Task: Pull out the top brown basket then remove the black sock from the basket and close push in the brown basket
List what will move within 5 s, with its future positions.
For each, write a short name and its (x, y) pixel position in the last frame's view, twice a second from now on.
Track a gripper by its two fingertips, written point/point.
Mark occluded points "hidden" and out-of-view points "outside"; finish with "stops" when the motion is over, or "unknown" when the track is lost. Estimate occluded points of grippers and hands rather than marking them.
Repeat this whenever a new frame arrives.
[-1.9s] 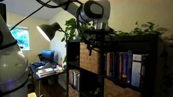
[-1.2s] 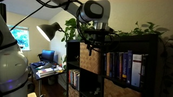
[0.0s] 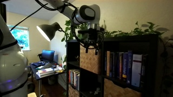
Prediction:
gripper: (96, 55)/(87, 53) (91, 54)/(85, 51) (88, 51)/(85, 48) (88, 51)/(85, 47) (90, 48)/(88, 44) (90, 46)/(89, 43) (90, 47)/(90, 43) (90, 49)/(90, 45) (91, 49)/(90, 46) (89, 49)/(88, 46) (86, 49)/(86, 47)

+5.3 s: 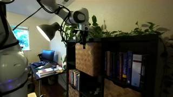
gripper: (85, 49)/(84, 47) (86, 48)/(85, 46) (87, 46)/(85, 44) (84, 41)/(82, 40) (86, 42)/(82, 41) (89, 47)/(83, 46) (89, 50)/(83, 49) (89, 52)/(83, 51) (89, 53)/(82, 53) (87, 52)/(84, 52) (87, 48)/(86, 48)

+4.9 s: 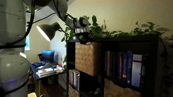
black sock: hidden hidden hidden (91, 38) (96, 35) (100, 31) (105, 31) (110, 31) (111, 32) stops
gripper: (87, 50)/(86, 50) (89, 43)/(89, 43) (90, 39)/(89, 39) (91, 35)/(91, 35) (96, 28)/(95, 28) (103, 23)/(102, 23) (110, 20)/(110, 21) (110, 22)/(110, 23) (111, 32)/(110, 32) (109, 34)/(108, 34) (108, 34)/(104, 34)

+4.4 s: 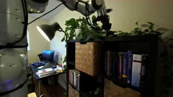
gripper: (109, 34)/(109, 34) (108, 35)/(105, 35) (104, 31)/(98, 32) (93, 31)/(88, 31) (83, 34)/(81, 33) (82, 44)/(81, 43) (83, 48)/(83, 48) (85, 48)/(85, 48) (87, 49)/(87, 49) (89, 49)/(88, 49) (89, 50)/(89, 49)

